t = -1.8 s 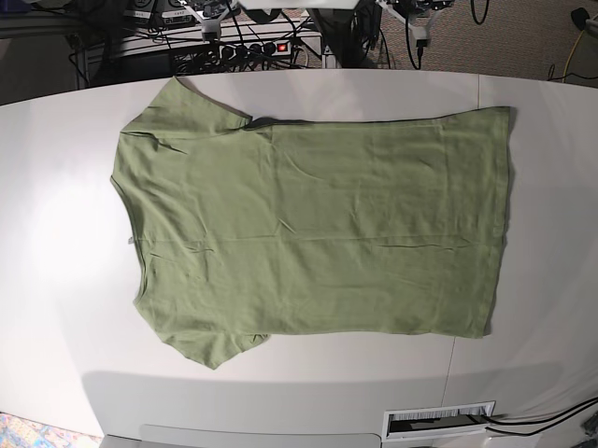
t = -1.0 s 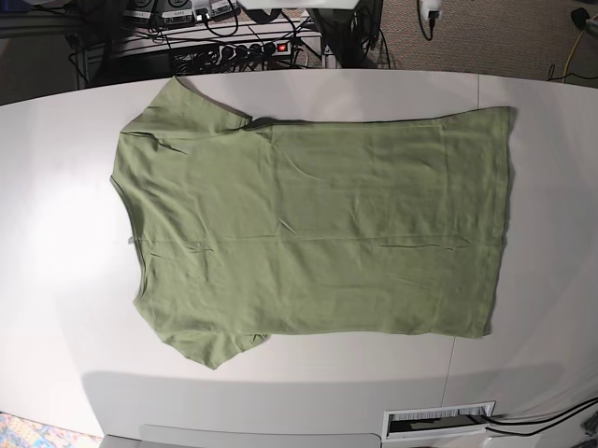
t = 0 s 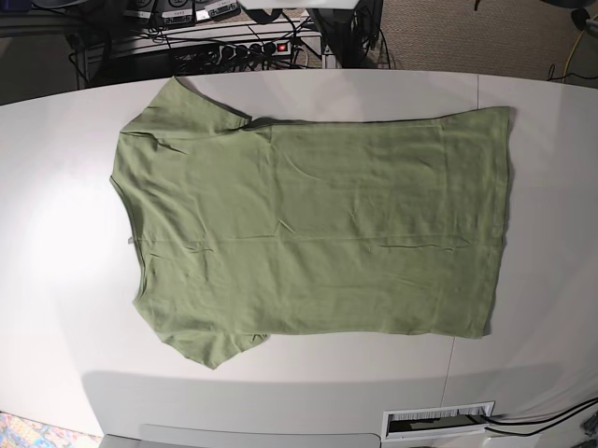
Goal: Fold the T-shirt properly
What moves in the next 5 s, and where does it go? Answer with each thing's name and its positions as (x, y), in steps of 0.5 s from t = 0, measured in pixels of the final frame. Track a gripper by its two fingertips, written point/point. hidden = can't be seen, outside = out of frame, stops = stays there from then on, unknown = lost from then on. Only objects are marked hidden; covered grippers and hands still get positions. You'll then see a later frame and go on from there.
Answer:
green T-shirt: (305, 226) (305, 226) (305, 226) (305, 226) (305, 226) (305, 226) (305, 226) (313, 217) stops
robot's left gripper: outside outside (454, 18)/(454, 18) (459, 63)/(458, 63) (474, 106)/(474, 105) (479, 119)/(471, 103) (452, 131)/(447, 118) (464, 116)/(464, 115) (449, 108)/(449, 107) stops
robot's right gripper: outside outside (120, 27)/(119, 27) (110, 45)/(109, 46) (113, 74)/(112, 74) (112, 79)/(106, 84) (109, 77)/(101, 83) (93, 89)/(85, 94) (153, 56)/(141, 72) (166, 60)/(154, 76) (168, 58)/(156, 75)

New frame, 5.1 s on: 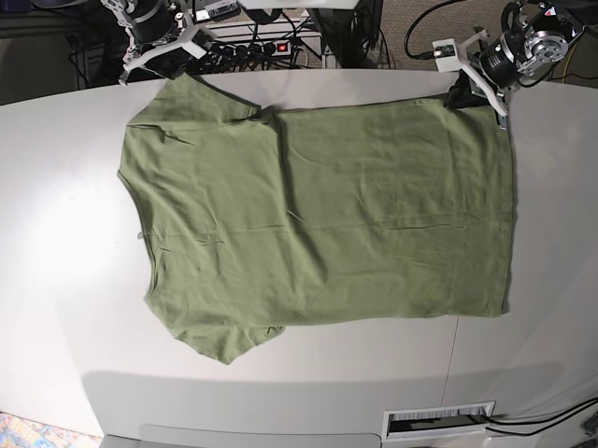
green T-shirt: (315, 213) (314, 212) (313, 201) (312, 210) (313, 228) (313, 231) (315, 231) (315, 233) (319, 239) (317, 237) (315, 225)
robot's left gripper: (449, 108)/(448, 107) (448, 108)/(448, 107) (450, 87)/(450, 86) (467, 131)/(467, 130) (470, 182)/(470, 181) (466, 197)/(465, 196) (470, 200)/(469, 199) (472, 202)/(471, 201) (480, 211)/(476, 206) (465, 200)/(464, 199) (455, 170)/(455, 169)
robot's right gripper: (172, 57)/(160, 74) (170, 75)/(169, 76) (163, 64)/(162, 65) (147, 99)/(145, 100) (150, 156)/(148, 157) (157, 171)/(156, 172) (158, 202)/(156, 203) (151, 220)/(149, 221) (148, 222)/(146, 223) (140, 203)/(139, 203) (153, 167)/(152, 167)

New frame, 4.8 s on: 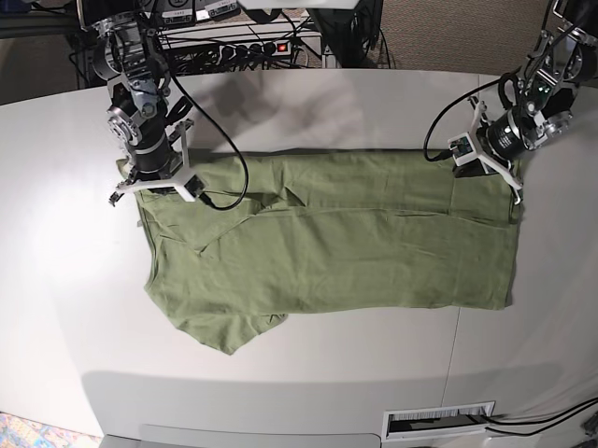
green T-shirt: (316, 235) (315, 209) (313, 182) (313, 172) (313, 172) (313, 172) (313, 172) (313, 172) (314, 175) (316, 176) (319, 178)
robot's left gripper: (455, 179)/(454, 178) (457, 155)/(456, 154) (450, 115)/(450, 115) (453, 165)/(452, 164) (506, 261)/(497, 254) (503, 274)/(488, 265) (502, 274)/(486, 265) (480, 265)/(479, 264) (478, 285)/(477, 284) (492, 285)/(491, 284) (499, 289)/(498, 288)
robot's right gripper: (153, 186)/(153, 187) (142, 147)/(142, 147) (123, 103)/(123, 103) (110, 137)/(110, 138) (113, 145)/(108, 149) (116, 143)/(106, 151) (116, 143)/(106, 151) (111, 181)/(101, 188) (125, 225)/(107, 233) (143, 273)/(126, 280) (160, 269)/(145, 277)

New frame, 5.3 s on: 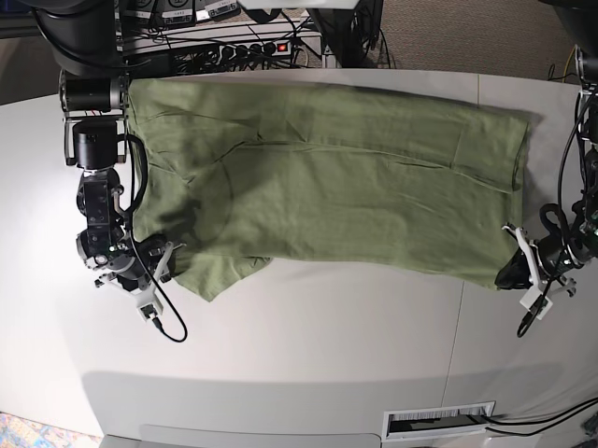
green T-shirt: (320, 178) (325, 182) (332, 186) (334, 187) (332, 186) (331, 182) (335, 173) (338, 164) (338, 152) (338, 141) (336, 137)
robot's left gripper: (499, 289)/(498, 288) (501, 289)/(499, 288) (522, 295)/(521, 294) (515, 274)/(514, 273) (515, 274)/(514, 273) (515, 272)/(514, 271) (528, 261)/(527, 260) (536, 239)/(535, 238) (540, 207)/(539, 206) (536, 165)/(535, 164) (535, 166)/(534, 165)
robot's right gripper: (163, 265)/(151, 270) (153, 263)/(152, 263) (165, 285)/(164, 285) (177, 261)/(159, 268) (169, 259)/(167, 260) (171, 267)/(169, 268) (181, 250)/(180, 251) (192, 211)/(191, 212) (180, 173)/(179, 174) (171, 167)/(170, 168) (170, 150)/(168, 151)

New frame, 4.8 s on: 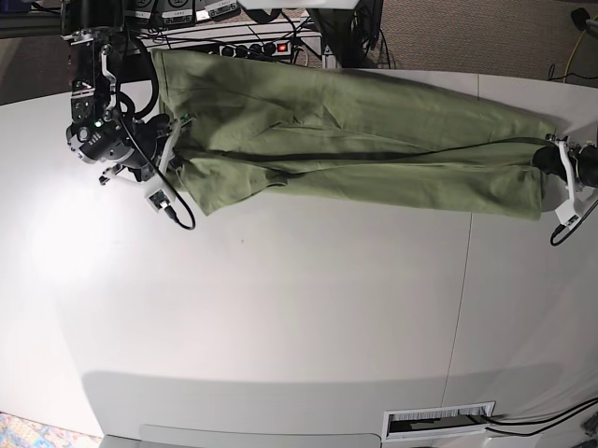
green T-shirt: (336, 138) (336, 136) (334, 138) (332, 139) (326, 143) (322, 169) (317, 180) (312, 176) (308, 168) stops
robot's left gripper: (535, 166)/(534, 165) (539, 173)/(529, 166) (495, 182)/(491, 179) (465, 161)/(462, 159) (465, 162)/(462, 160) (460, 175)/(457, 173) (449, 199)/(446, 197) stops
robot's right gripper: (171, 156)/(169, 157) (169, 149)/(165, 152) (174, 186)/(163, 193) (176, 186)/(162, 195) (176, 146)/(162, 155) (176, 180)/(163, 187) (168, 195)/(154, 201) (191, 152)/(179, 160) (206, 140)/(194, 151) (203, 107)/(202, 107) (176, 144)/(176, 144)

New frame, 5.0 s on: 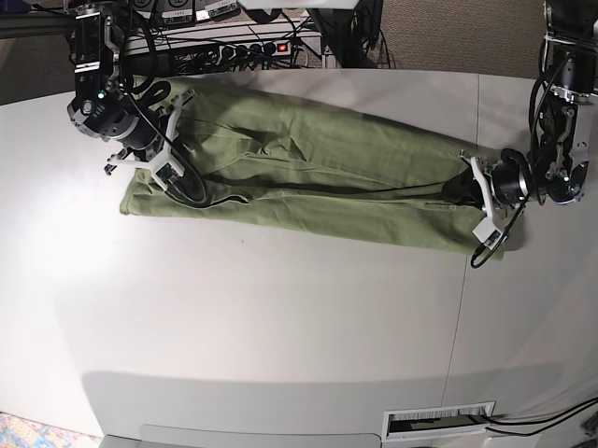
green T-shirt: (308, 168) (313, 179) (315, 186) (315, 187) (313, 186) (299, 186) (274, 186) (255, 185) (251, 184) stops
robot's left gripper: (446, 200)/(443, 197) (443, 195)/(439, 192) (507, 254)/(495, 248) (525, 218)/(508, 216) (494, 197)/(479, 196) (461, 204)/(460, 203) (387, 216)/(386, 214) (300, 195)/(298, 193) (303, 197)/(296, 189) (334, 207)/(333, 207) (356, 209)/(355, 209)
robot's right gripper: (176, 144)/(176, 144) (174, 172)/(174, 172) (163, 180)/(162, 180) (162, 179)/(162, 180) (162, 179)/(162, 180) (162, 180)/(161, 180) (161, 179)/(161, 180) (162, 179)/(161, 179) (162, 179)/(161, 180) (165, 172)/(165, 172) (134, 167)/(133, 167)

